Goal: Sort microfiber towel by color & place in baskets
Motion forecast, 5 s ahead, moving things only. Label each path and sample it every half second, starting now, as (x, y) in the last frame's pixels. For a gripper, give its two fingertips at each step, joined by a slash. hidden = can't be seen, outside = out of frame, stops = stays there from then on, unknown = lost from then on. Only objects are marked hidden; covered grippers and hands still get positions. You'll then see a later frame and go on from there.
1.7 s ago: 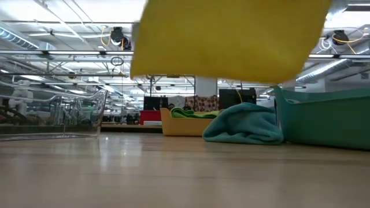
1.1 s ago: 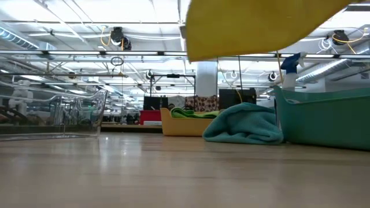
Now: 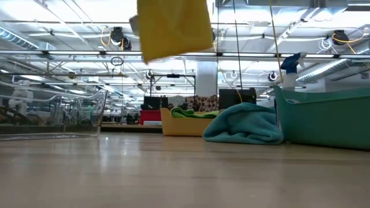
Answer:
yellow microfiber towel: (175, 24) (120, 22) (65, 19) (42, 16) (40, 11) (38, 6) (27, 12) (39, 14) (76, 9) (78, 9) hidden

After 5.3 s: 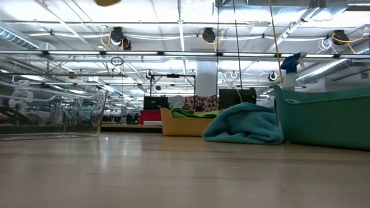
yellow microfiber towel: (107, 2) (108, 7) (177, 9) (247, 11) (289, 26) (314, 51) (339, 76) (345, 85) (347, 91) (348, 96) (348, 97)
robot's right gripper: outside outside outside outside (311, 29)/(312, 29) (368, 87)/(369, 86) (343, 69)/(353, 65) (369, 68)/outside (355, 40)/(366, 43) (339, 78)/(339, 78) (328, 76)/(332, 75)

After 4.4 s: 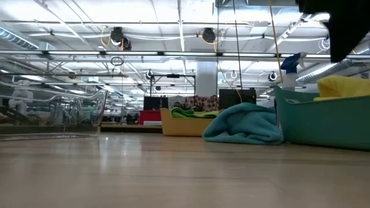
teal microfiber towel: (245, 125) (245, 125) (245, 125) (245, 125) (245, 125) (234, 122) (220, 118) (208, 115) hidden hidden hidden
robot's right gripper: (336, 64)/(338, 63) (338, 89)/(341, 87) (252, 27)/(258, 32) (216, 92)/(229, 94) (235, 120)/(245, 115) (239, 149)/(247, 140) (237, 145)/(239, 143) (193, 96)/(194, 96) outside outside outside

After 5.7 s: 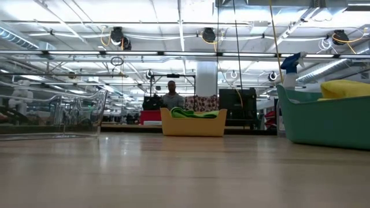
teal microfiber towel: hidden hidden hidden hidden (50, 26) (47, 57) (44, 80) (39, 99) (34, 101) (27, 102) (21, 105)
robot's left gripper: outside outside outside outside (72, 12)/(72, 11) (79, 43)/(80, 42) (74, 66)/(78, 67) (63, 79)/(68, 81) (48, 86)/(48, 86) (13, 95)/(3, 95) (9, 66)/outside

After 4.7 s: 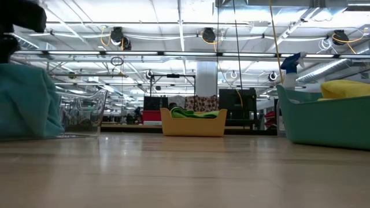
teal microfiber towel: (24, 102) (20, 107) (20, 111) (23, 114) stops
robot's left gripper: (4, 85)/outside (16, 63)/outside (20, 92)/(1, 94) (28, 91)/(21, 95) (33, 74)/(15, 77) (61, 42)/(42, 36) (68, 25)/(50, 16) outside outside outside outside

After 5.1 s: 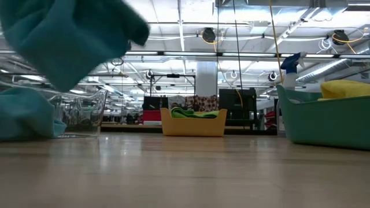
teal microfiber towel: (69, 34) (91, 20) (75, 13) (61, 14) (67, 18) (94, 14) (125, 7) hidden hidden hidden hidden
robot's right gripper: outside (89, 1)/outside outside outside outside outside outside outside outside outside outside

